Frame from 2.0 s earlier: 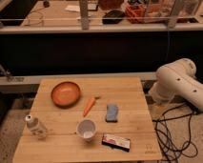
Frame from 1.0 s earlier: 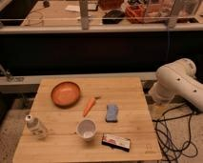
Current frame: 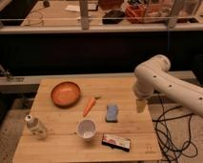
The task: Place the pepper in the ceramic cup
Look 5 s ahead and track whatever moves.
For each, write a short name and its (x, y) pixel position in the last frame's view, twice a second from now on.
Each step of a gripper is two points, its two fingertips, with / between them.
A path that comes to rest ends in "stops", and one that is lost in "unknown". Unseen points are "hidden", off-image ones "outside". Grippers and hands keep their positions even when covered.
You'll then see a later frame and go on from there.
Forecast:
robot's right gripper: (140, 112)/(134, 90) (116, 108)/(110, 88) (108, 108)/(98, 90) (102, 109)/(91, 92) (99, 106)/(93, 97) (95, 101)/(94, 100) (95, 113)/(89, 106) (94, 114)/(81, 98) (93, 100)/(82, 87) (94, 97)/(82, 85) (97, 104)/(83, 93)

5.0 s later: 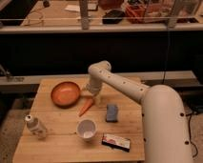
orange toy carrot: (88, 105) (88, 107) (87, 108) (86, 109) (85, 110) (84, 111) (83, 112) (84, 117) (83, 122) (83, 124) (82, 124)
white cup: (87, 130) (87, 130) (87, 130) (87, 130) (87, 130) (87, 130) (87, 130) (87, 130) (86, 132) (86, 135) (85, 139)
robot's right gripper: (97, 104)/(83, 93) (97, 108)/(82, 97) (93, 107)/(86, 101) (91, 106)/(89, 105) (89, 105)/(88, 104) (86, 102)/(85, 101) (88, 108)/(86, 107) (89, 114)/(88, 113) (88, 118)/(87, 117) (88, 120)/(87, 119) (87, 122)/(86, 121)

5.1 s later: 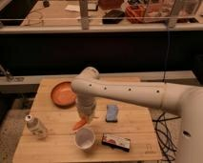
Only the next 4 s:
orange toy carrot: (82, 123) (80, 119) (78, 124) (76, 129) (75, 131) (79, 132) (76, 134) (82, 136) (85, 136)
robot's right gripper: (87, 120)/(85, 119) (85, 116)/(84, 115) (83, 121)/(81, 120) (81, 126)/(80, 125) (81, 128)/(79, 127) (85, 131)/(84, 130) (78, 135)/(77, 133) (87, 136)/(85, 133) (92, 145)/(84, 128)

